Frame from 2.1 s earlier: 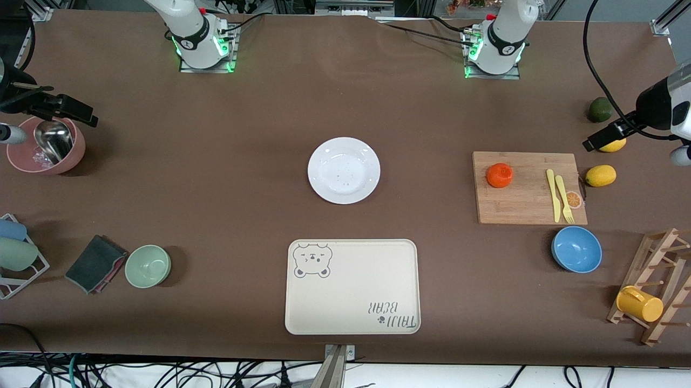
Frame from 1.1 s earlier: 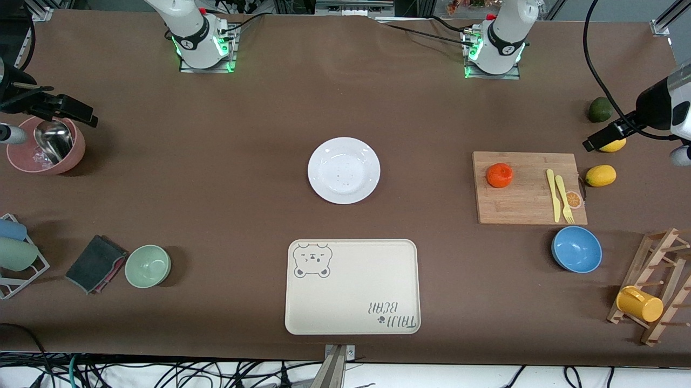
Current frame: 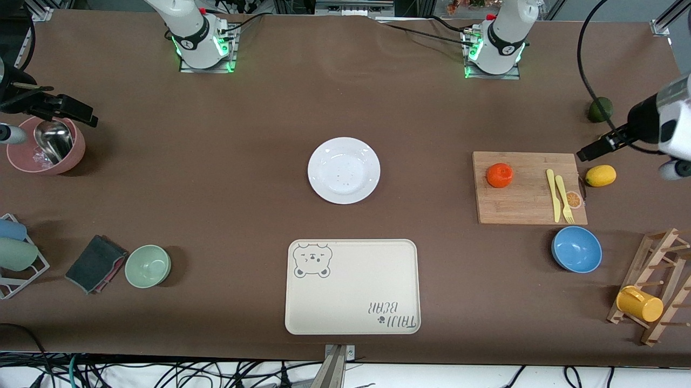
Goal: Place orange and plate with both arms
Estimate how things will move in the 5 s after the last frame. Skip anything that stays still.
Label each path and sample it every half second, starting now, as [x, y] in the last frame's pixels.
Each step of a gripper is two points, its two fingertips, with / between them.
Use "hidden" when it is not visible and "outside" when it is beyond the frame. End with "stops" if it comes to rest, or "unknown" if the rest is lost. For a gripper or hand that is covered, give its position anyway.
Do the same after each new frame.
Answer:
orange: [499, 175] [499, 175] [499, 175] [499, 175] [499, 175] [499, 175] [498, 175] [497, 175] [463, 169] [406, 159] [372, 159]
robot's left gripper: [580, 156]/[614, 139] [535, 184]/[567, 170] [514, 186]/[544, 174] [498, 187]/[527, 179] [491, 183]/[519, 176] [486, 183]/[513, 177] [487, 183]/[512, 178] [489, 182]/[509, 179] [477, 185]/[497, 183] [396, 167]/[416, 167] [334, 154]/[353, 152]

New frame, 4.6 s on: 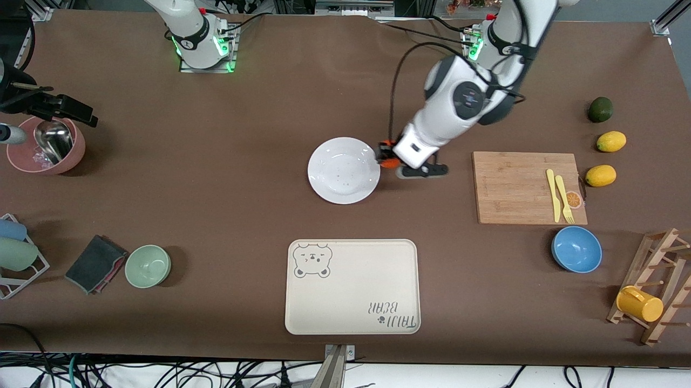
orange: [392, 156] [366, 160] [341, 164] stops
robot's left gripper: [377, 160]/[398, 159] [330, 157]/[349, 155] [332, 167]/[351, 164] [332, 171]/[357, 167] [356, 185]/[383, 177] [490, 176]/[523, 173] [561, 157]/[601, 159] [570, 152]/[612, 154] [592, 144]/[636, 144] [592, 144]/[636, 144] [605, 146]/[648, 144]
robot's right gripper: [54, 117]/[94, 123] [54, 117]/[94, 123] [54, 117]/[95, 123] [55, 118]/[95, 123] [58, 121]/[98, 126] [108, 151]/[143, 154] [201, 188]/[231, 187] [246, 191]/[273, 189] [271, 184]/[296, 183] [285, 180]/[307, 178] [291, 175]/[313, 171]

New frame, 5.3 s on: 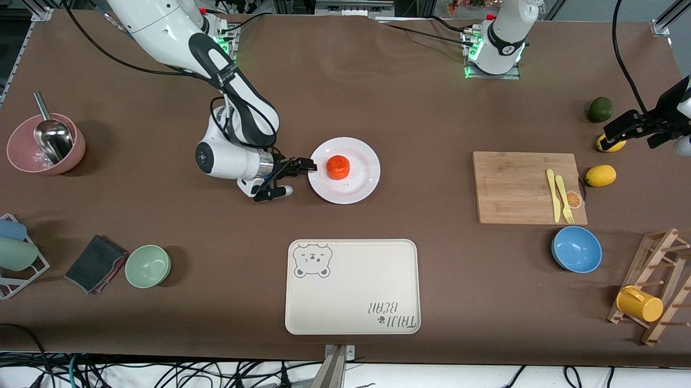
orange: [338, 167] [338, 167] [339, 167] [340, 167] [340, 170] [340, 175] [342, 186] [339, 200] [332, 226] [332, 254] [341, 267]
white plate: [343, 170] [343, 170] [344, 170] [347, 170] [346, 173] [346, 179] [345, 190] [342, 204] [334, 232] [333, 259] [342, 273]
robot's right gripper: [295, 173]/[315, 168] [302, 173]/[314, 169] [309, 172]/[315, 169] [313, 172]/[315, 171] [314, 173]/[316, 172] [312, 177]/[314, 176] [315, 184]/[316, 184] [310, 190]/[311, 190] [297, 216]/[298, 216] [300, 245]/[301, 245] [311, 255]/[311, 255]

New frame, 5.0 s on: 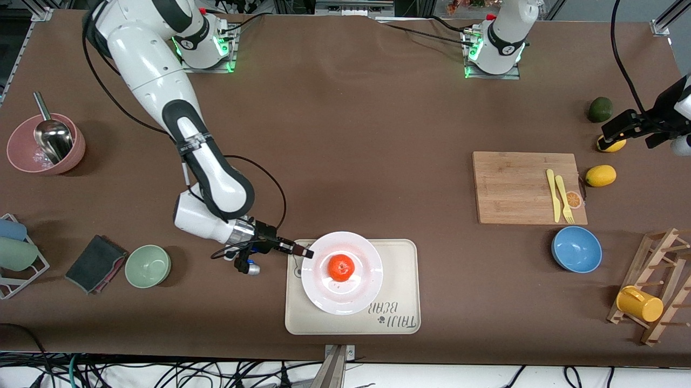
orange: [341, 267] [346, 270] [350, 274] stops
white plate: [342, 273] [347, 276] [352, 278] [357, 281] stops
robot's left gripper: [602, 145]/[646, 144] [602, 145]/[646, 144] [602, 145]/[646, 144] [600, 141]/[643, 140] [597, 137]/[640, 135] [597, 137]/[640, 135] [597, 136]/[640, 135] [597, 136]/[640, 135] [595, 139]/[638, 138] [594, 148]/[637, 146] [618, 146]/[663, 143]
robot's right gripper: [311, 255]/[311, 255] [324, 254]/[325, 254] [327, 259]/[328, 259] [326, 263]/[327, 263] [320, 264]/[330, 267] [314, 267]/[330, 268] [306, 258]/[324, 256] [272, 219]/[294, 214] [211, 187]/[236, 179] [154, 164]/[185, 152] [120, 140]/[158, 131]

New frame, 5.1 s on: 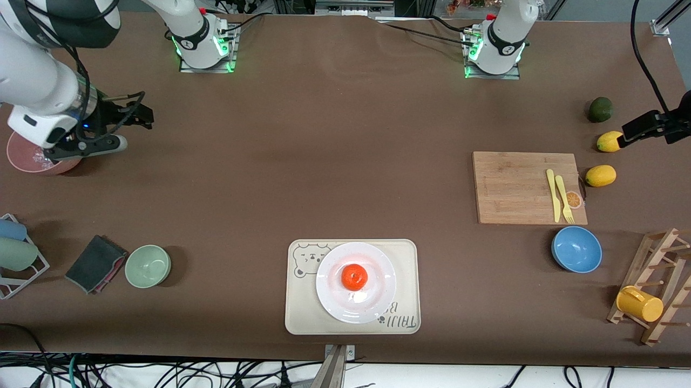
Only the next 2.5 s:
robot's right gripper: [107, 132]/[148, 126] [70, 124]/[112, 128] [54, 120]/[94, 126] [56, 123]/[98, 128] stops

